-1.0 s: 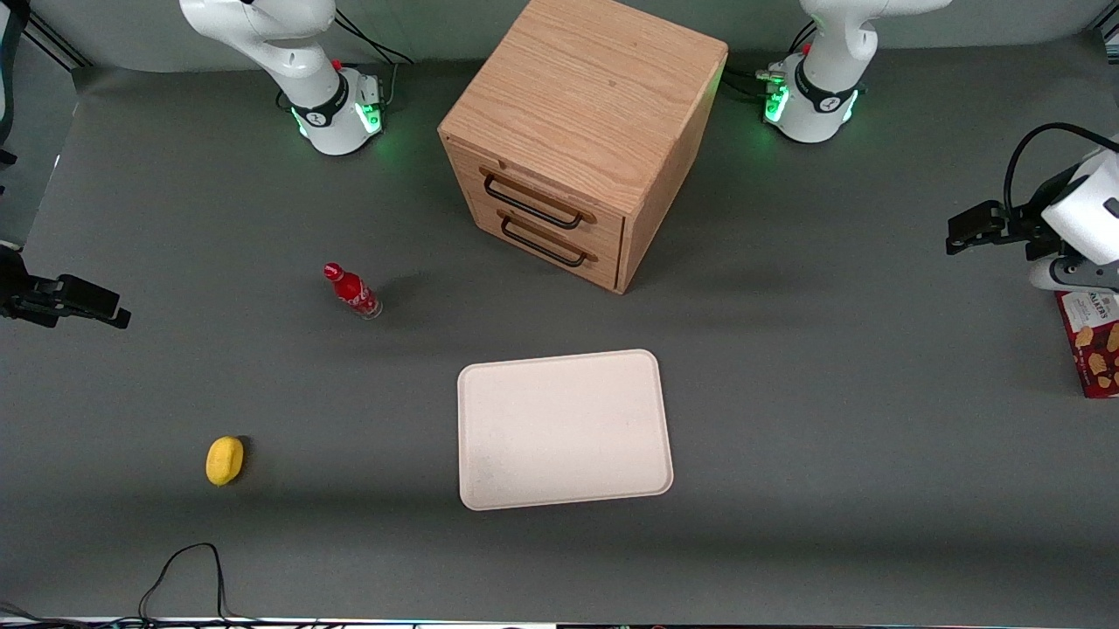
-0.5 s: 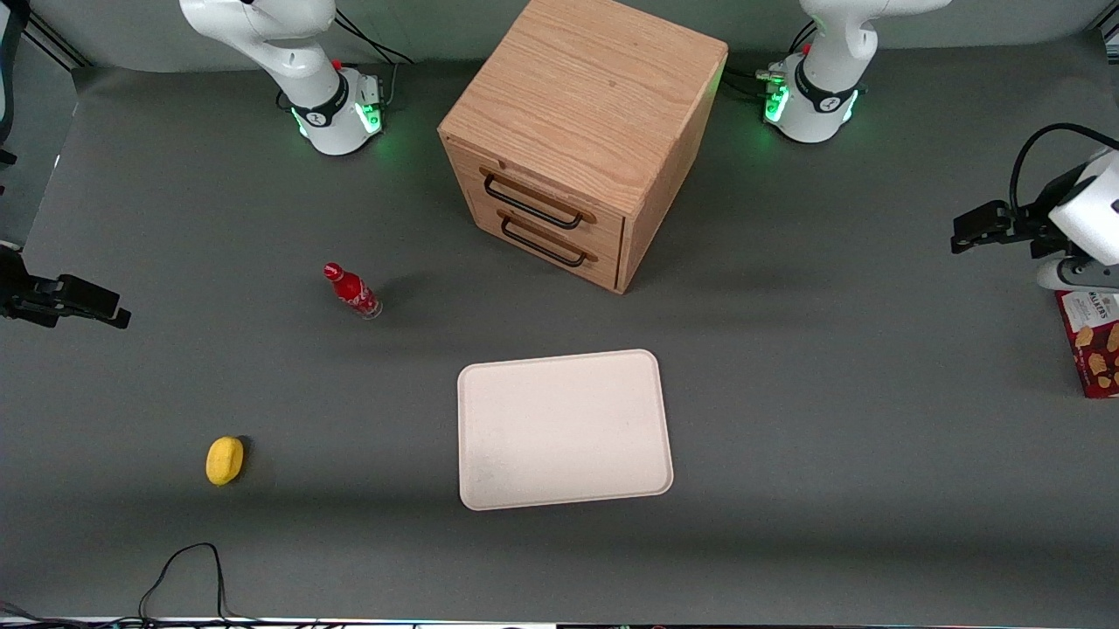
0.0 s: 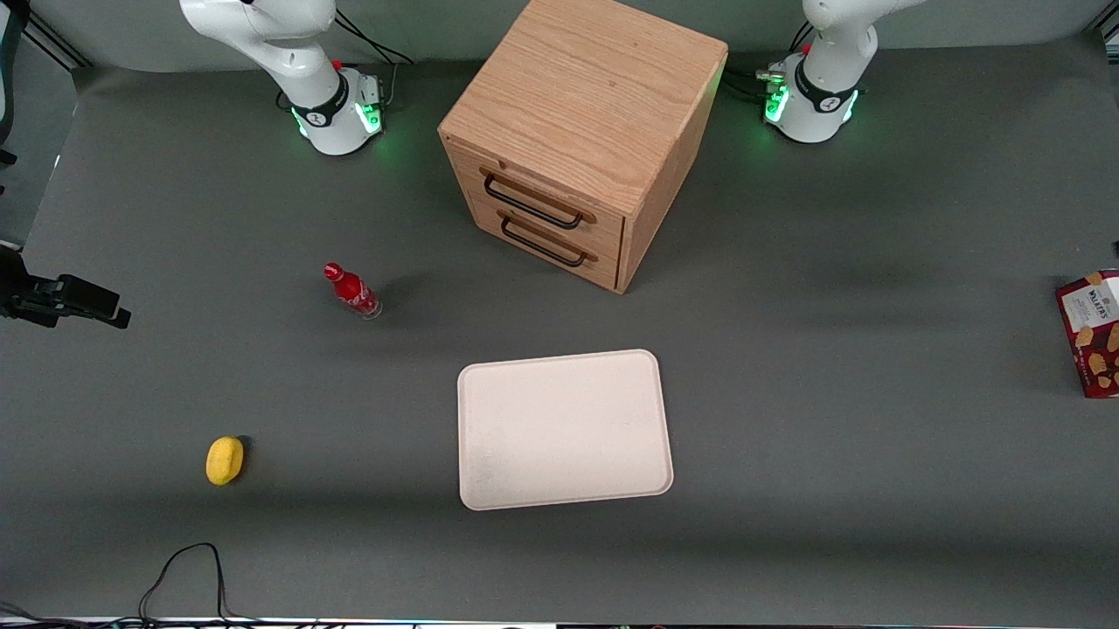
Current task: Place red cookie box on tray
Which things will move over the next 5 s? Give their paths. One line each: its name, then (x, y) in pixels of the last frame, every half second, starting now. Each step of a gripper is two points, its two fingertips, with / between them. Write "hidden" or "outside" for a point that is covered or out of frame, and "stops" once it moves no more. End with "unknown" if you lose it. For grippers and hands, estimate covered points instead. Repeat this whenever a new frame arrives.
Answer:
red cookie box: (1100, 334) (1100, 334) (1100, 334) (1100, 334) (1100, 334) (1100, 334) (1100, 334) hidden hidden hidden (911, 321)
gripper: (1114, 252)/outside outside outside outside (1096, 328)/outside outside outside outside outside outside (978, 316)/(979, 317)

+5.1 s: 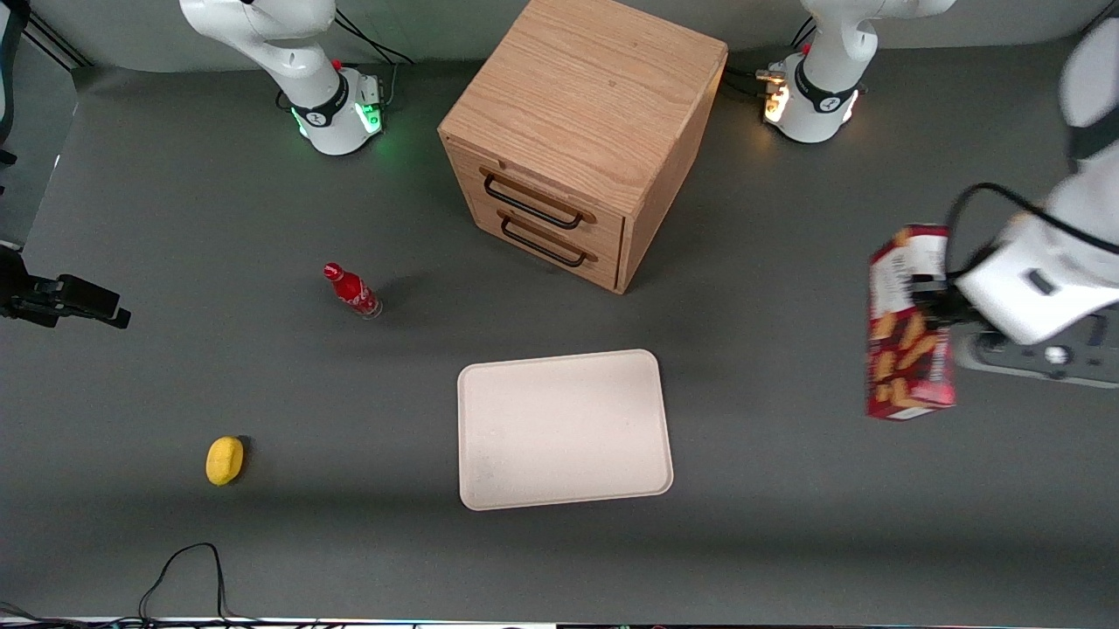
red cookie box: (911, 321) (736, 319) (675, 337) (657, 369) (642, 394) (640, 407) stops
gripper: (925, 323)/(926, 323) (713, 306)/(714, 307) (689, 320)/(690, 320) (655, 372)/(656, 372) (639, 399)/(640, 399) (644, 410)/(645, 410) (640, 414)/(661, 412) (646, 378)/(705, 371) (710, 285)/(783, 271) (884, 273)/(960, 262) (927, 278)/(1000, 268)

